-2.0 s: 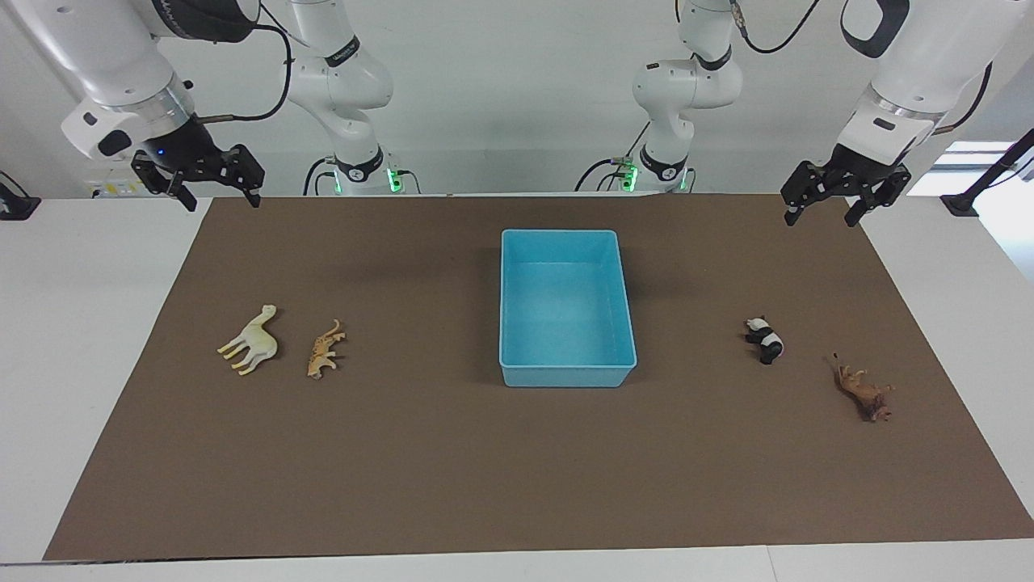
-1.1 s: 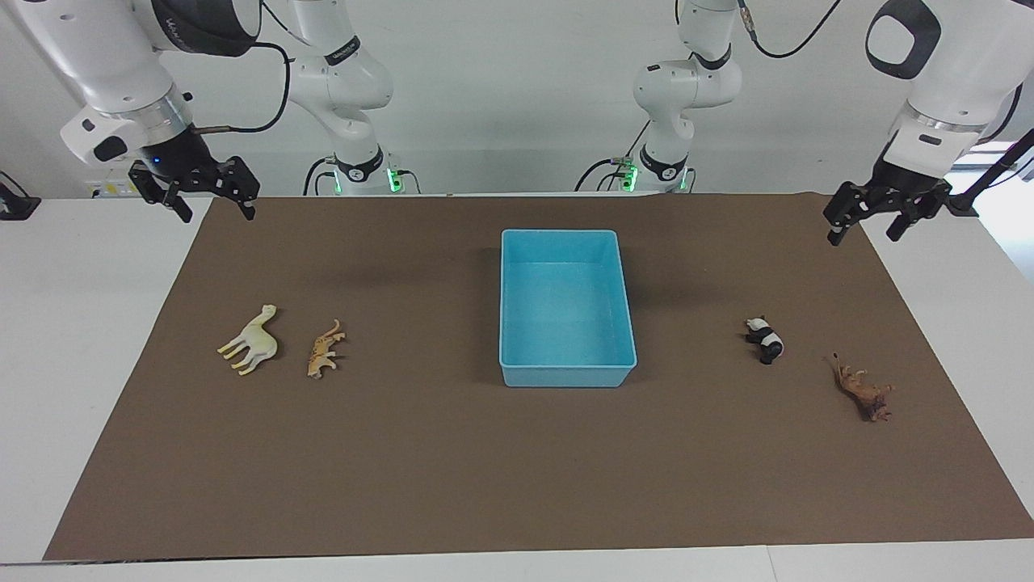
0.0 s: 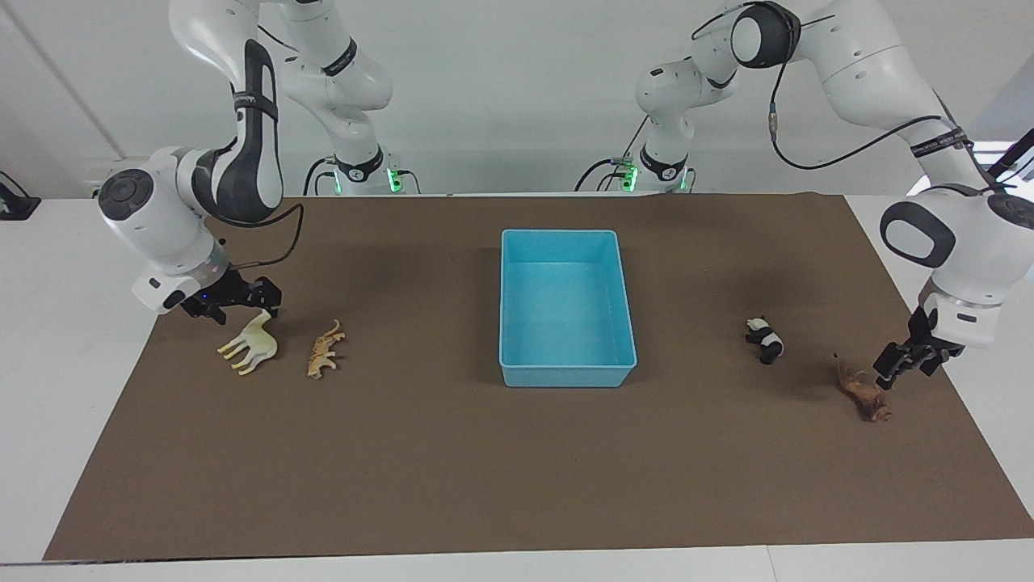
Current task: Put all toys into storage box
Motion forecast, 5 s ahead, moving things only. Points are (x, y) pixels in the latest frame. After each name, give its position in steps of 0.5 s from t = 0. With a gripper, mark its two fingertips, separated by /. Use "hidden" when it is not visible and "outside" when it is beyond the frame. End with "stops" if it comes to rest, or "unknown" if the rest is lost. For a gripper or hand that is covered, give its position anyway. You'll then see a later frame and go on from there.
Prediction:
cream toy giraffe: (252, 341) (252, 341) (252, 341) (250, 341) (241, 333) (307, 317) (426, 297) (485, 293) (522, 318) (572, 333) (572, 333)
brown toy lion: (864, 391) (864, 391) (864, 391) (867, 393) (871, 391) (853, 370) (771, 324) (679, 295) (661, 289) (664, 289) (598, 287)
robot's left gripper: (887, 387)/(927, 374) (879, 398)/(911, 380) (859, 398)/(889, 379) (848, 398)/(879, 380) (858, 394)/(873, 386) (854, 388)/(864, 382) (748, 324)/(754, 320) (645, 298)/(651, 295) (644, 295)/(650, 291) (651, 293)/(657, 290) (582, 291)/(587, 289)
robot's right gripper: (225, 322)/(273, 315) (231, 342)/(278, 326) (236, 346)/(282, 329) (244, 346)/(265, 339) (230, 335)/(249, 330) (300, 319)/(321, 319) (425, 292)/(445, 295) (493, 282)/(512, 285) (498, 283)/(534, 289) (454, 292)/(506, 297) (329, 341)/(385, 336)

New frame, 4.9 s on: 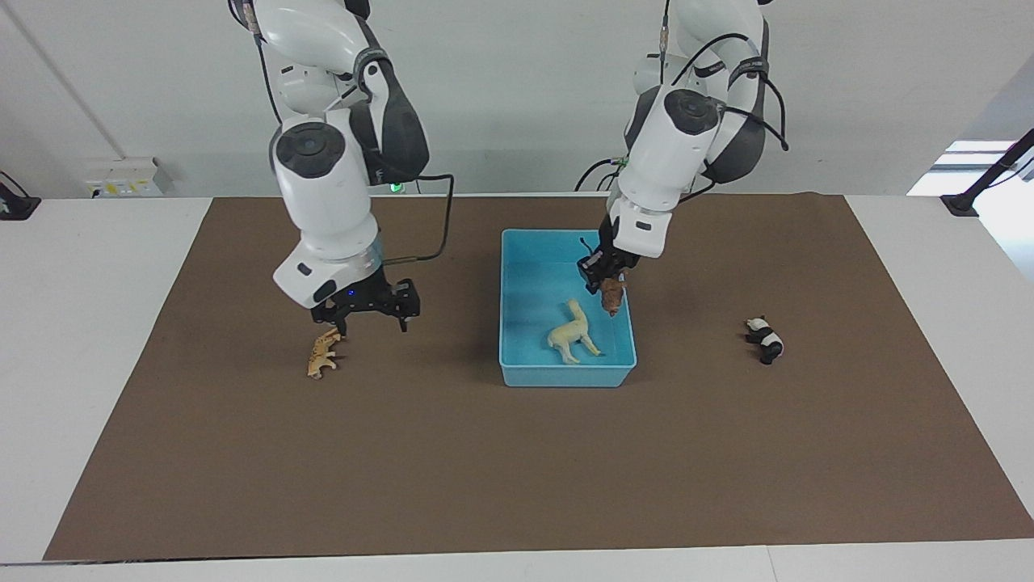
orange toy tiger: (325, 351) (325, 351) (325, 351) (325, 351) (318, 355) (327, 342) (476, 298) (544, 291) (532, 327) stops
black and white toy panda: (764, 339) (764, 339) (764, 339) (764, 339) (764, 339) (764, 339) (764, 339) (779, 321) (741, 311) (638, 287) (572, 309)
brown toy lion: (609, 286) (547, 291) (528, 293) stops
robot's left gripper: (593, 292)/(599, 289) (579, 291)/(601, 280) (700, 304)/(742, 292) (790, 337)/(836, 330) (775, 355)/(818, 348) (756, 359)/(796, 352) (763, 360)/(784, 356) (778, 343)/(799, 339) (743, 333)/(764, 328) (634, 309)/(654, 301) (574, 301)/(602, 289)
robot's right gripper: (350, 331)/(406, 327) (285, 348)/(335, 347) (287, 334)/(332, 335) (294, 347)/(337, 350) (309, 355)/(326, 357) (321, 338)/(337, 341) (472, 296)/(489, 299) (544, 285)/(561, 287) (524, 294)/(563, 300) (384, 293)/(439, 301) (206, 215)/(268, 216)

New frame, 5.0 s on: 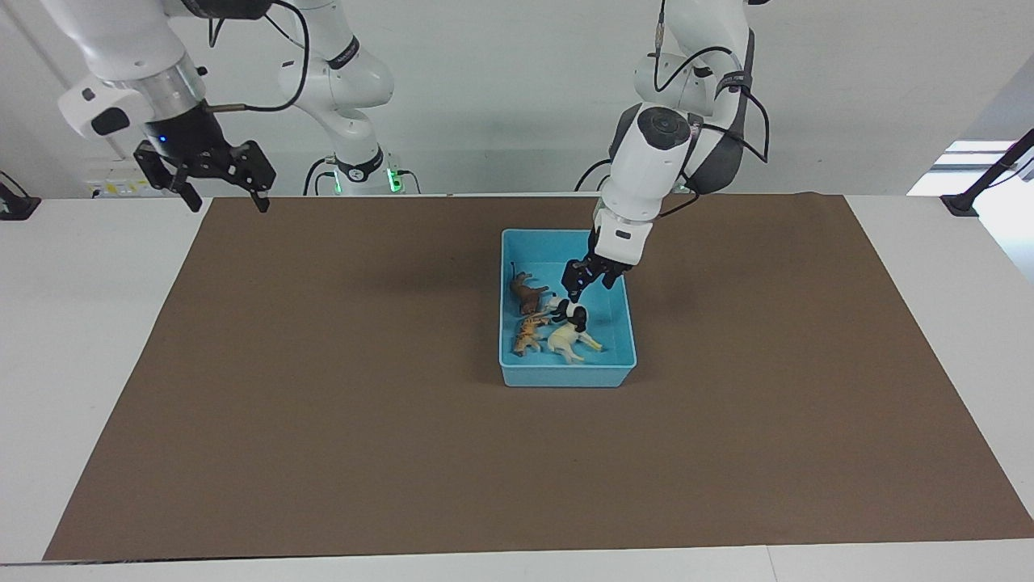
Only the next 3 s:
robot's left gripper: (573, 301)/(603, 288) (635, 269)/(672, 252) (768, 207)/(816, 194) (786, 207)/(832, 193) (808, 201)/(854, 186) (816, 184)/(868, 174) (799, 192)/(853, 184)
robot's right gripper: (200, 208)/(263, 209) (209, 204)/(268, 204) (223, 234)/(280, 233) (221, 226)/(278, 225) stops

